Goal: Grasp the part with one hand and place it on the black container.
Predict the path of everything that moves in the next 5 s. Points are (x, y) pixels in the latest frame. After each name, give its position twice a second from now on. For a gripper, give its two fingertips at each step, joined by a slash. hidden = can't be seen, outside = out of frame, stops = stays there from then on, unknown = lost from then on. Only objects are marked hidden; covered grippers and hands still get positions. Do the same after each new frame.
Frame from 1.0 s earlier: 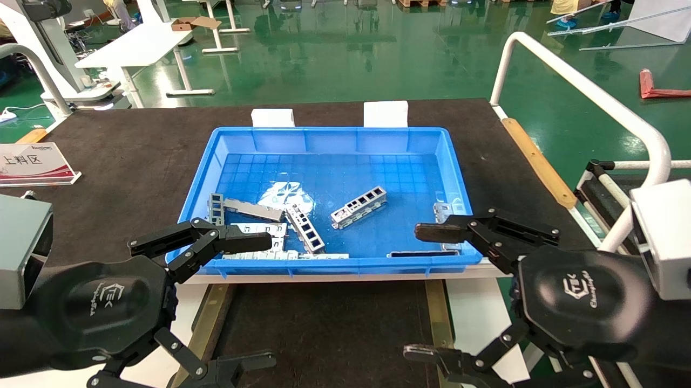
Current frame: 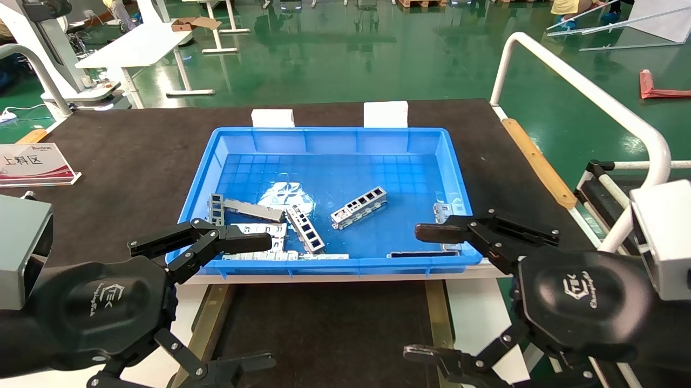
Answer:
slotted silver metal bracket: (358, 207) (358, 207) (358, 207) (358, 207) (358, 207) (358, 207) (358, 207) (358, 207) (358, 207) (360, 195) (362, 181)
robot's left gripper: (231, 346)/(237, 247) (234, 344)/(239, 246) (275, 310)/(269, 231) (322, 259)/(309, 203) (351, 214)/(332, 174) (365, 201)/(343, 169) (361, 214)/(337, 184) (353, 219)/(329, 191) (352, 224)/(331, 200) (351, 219)/(337, 205) (351, 194)/(345, 188)
robot's right gripper: (420, 336)/(425, 244) (420, 336)/(425, 244) (420, 336)/(425, 244) (420, 336)/(425, 244) (420, 336)/(425, 244) (420, 336)/(425, 244) (420, 336)/(425, 244) (420, 336)/(425, 244) (415, 329)/(421, 248) (407, 309)/(411, 262) (404, 290)/(405, 277)

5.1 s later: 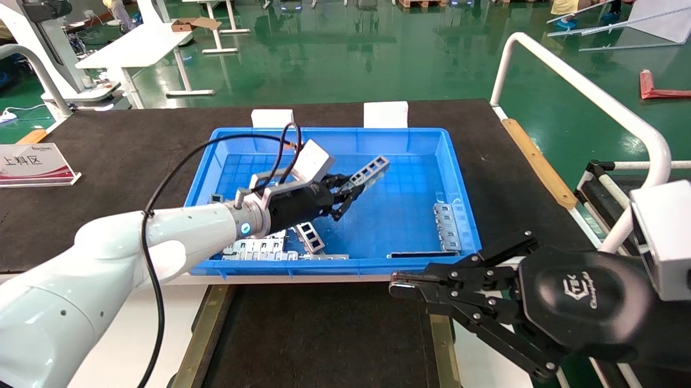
slotted silver metal bracket: (363, 178) (398, 172) (397, 239) (374, 281) (351, 323) (335, 337) (331, 317) (334, 312) (340, 313) (345, 317) (348, 319)
robot's left gripper: (354, 186)/(348, 181) (374, 181)/(370, 173) (367, 239)/(364, 229) (358, 302)/(354, 290) (336, 359)/(332, 349) (324, 343)/(318, 338) (325, 323)/(319, 322) (331, 319)/(324, 319) (335, 319)/(329, 321) (341, 320)/(332, 323) (346, 332)/(327, 327)
robot's right gripper: (404, 289)/(405, 279) (404, 286)/(404, 281) (404, 286)/(404, 281) (404, 286)/(404, 281) (404, 286)/(404, 281) (404, 286)/(404, 281) (404, 286)/(404, 281) (404, 286)/(404, 281) (404, 286)/(404, 281) (404, 291)/(405, 276) (407, 310)/(411, 261)

